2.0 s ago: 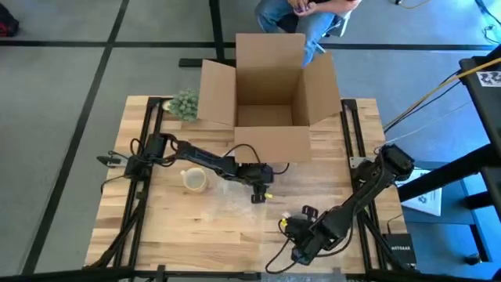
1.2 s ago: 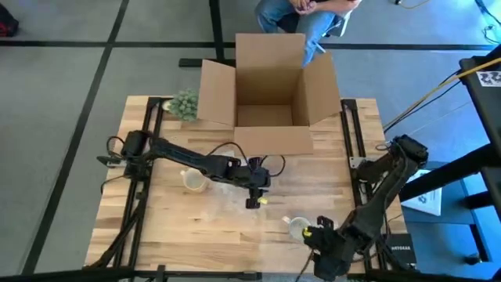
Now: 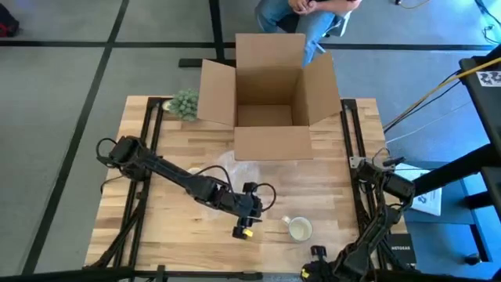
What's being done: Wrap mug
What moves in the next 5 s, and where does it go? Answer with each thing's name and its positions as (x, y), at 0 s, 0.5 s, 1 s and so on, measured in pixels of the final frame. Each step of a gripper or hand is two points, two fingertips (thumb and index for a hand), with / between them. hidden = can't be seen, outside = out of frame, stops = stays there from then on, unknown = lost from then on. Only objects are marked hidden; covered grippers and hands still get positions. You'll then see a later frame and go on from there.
right gripper: (305, 277)/(306, 266) (303, 277)/(305, 266) (305, 267)/(307, 258) (295, 244)/(294, 237) (303, 263)/(303, 256) (311, 280)/(312, 274) (304, 280)/(305, 271) (303, 269)/(303, 259) (298, 263)/(298, 251) outside outside

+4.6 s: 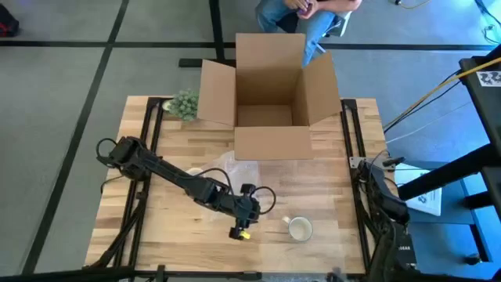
white mug: (299, 229) (299, 229) (299, 229) (299, 229) (300, 230) (307, 237) stops
clear bubble wrap sheet: (301, 213) (301, 213) (301, 213) (301, 213) (302, 215) (307, 222) (308, 223) (304, 225) (303, 220) stops
left gripper: (258, 222)/(260, 214) (258, 223)/(260, 215) (258, 223)/(260, 215) (258, 223)/(260, 214) (258, 222)/(261, 214) (258, 221)/(261, 213) (259, 220)/(261, 211) (259, 220)/(261, 212) (256, 228)/(257, 218) (251, 247)/(254, 237) (261, 262)/(266, 253)
right gripper: outside outside outside outside outside outside (322, 280)/(325, 279) (310, 275)/(312, 272) (310, 247)/(312, 244) (311, 235)/(314, 232) (312, 235)/(315, 232)
hand on the left: (303, 5)/(305, 10) (301, 5)/(303, 10) (303, 5)/(305, 10) (302, 5)/(304, 10) (302, 5)/(304, 10) (301, 5)/(303, 11) (287, 5)/(282, 14) outside outside outside outside

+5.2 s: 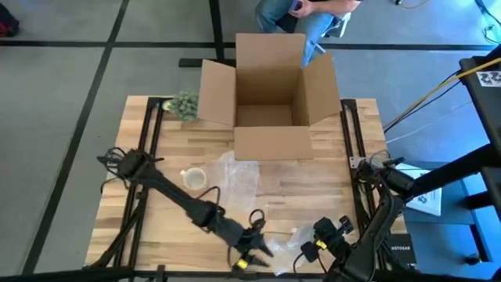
white mug: (307, 239) (307, 239) (306, 236) (306, 233) (306, 233) (306, 233) (305, 232) (303, 230) (300, 228) stops
clear bubble wrap sheet: (305, 219) (306, 218) (307, 214) (308, 212) (308, 211) (308, 211) (307, 211) (306, 209) (304, 205) stops
left gripper: (268, 266)/(273, 256) (293, 224)/(294, 215) (292, 217)/(293, 209) (291, 218)/(291, 210) (290, 219)/(290, 210) (288, 220)/(289, 211) (284, 223)/(285, 215) (275, 229)/(276, 220) (271, 230)/(272, 221) (273, 229)/(274, 221) (277, 226)/(278, 218)
right gripper: (312, 236)/(315, 233) (312, 236)/(315, 233) (316, 232)/(319, 229) (322, 231)/(330, 222) (322, 229)/(332, 216) (315, 227)/(325, 214) (309, 228)/(318, 217) (302, 230)/(310, 221) (301, 224)/(308, 217) (315, 223)/(321, 214) (313, 222)/(320, 214)
hand on the left: outside outside outside (288, 3)/(286, 11) (291, 3)/(288, 11) (295, 4)/(293, 10) (299, 4)/(297, 10) (300, 5)/(300, 11) stops

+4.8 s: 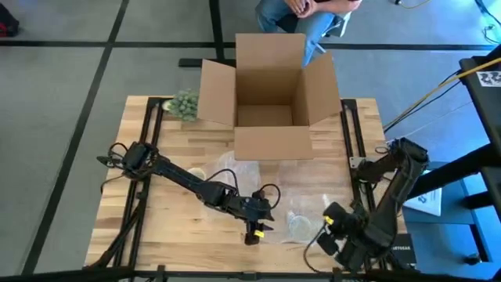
left gripper: (274, 229)/(275, 220) (283, 222)/(283, 214) (279, 221)/(279, 213) (285, 226)/(286, 216) (291, 231)/(294, 219) stops
right gripper: (323, 222)/(330, 213) (300, 222)/(305, 215) (290, 225)/(295, 219) (290, 225)/(295, 220) (290, 225)/(294, 220) (294, 223)/(297, 219) (315, 219)/(319, 215) (301, 223)/(305, 219) (295, 224)/(299, 220) stops
hand on the left: (301, 5)/(301, 12) (301, 6)/(300, 14) (301, 5)/(297, 12) (298, 4)/(295, 11) (295, 2)/(293, 11) stops

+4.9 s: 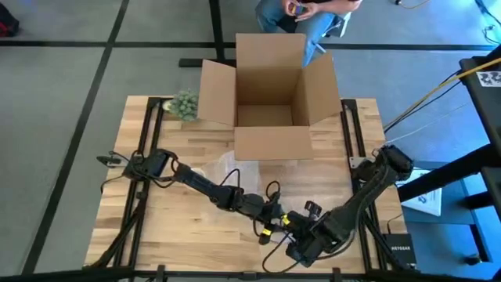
left gripper: (290, 231)/(291, 220) (290, 231)/(292, 220) (290, 231)/(292, 220) (290, 231)/(292, 220) (290, 231)/(292, 220) (290, 231)/(292, 220) (290, 231)/(292, 220) (290, 231)/(292, 220) (290, 230)/(292, 220) (284, 226)/(286, 217) (275, 224)/(277, 215)
right gripper: (292, 225)/(296, 221) (294, 223)/(298, 219) (291, 214)/(295, 210) (287, 208)/(290, 204) (290, 216)/(294, 213) (293, 221)/(297, 217) (293, 209)/(297, 205) (294, 210)/(297, 206) (294, 220)/(297, 216) stops

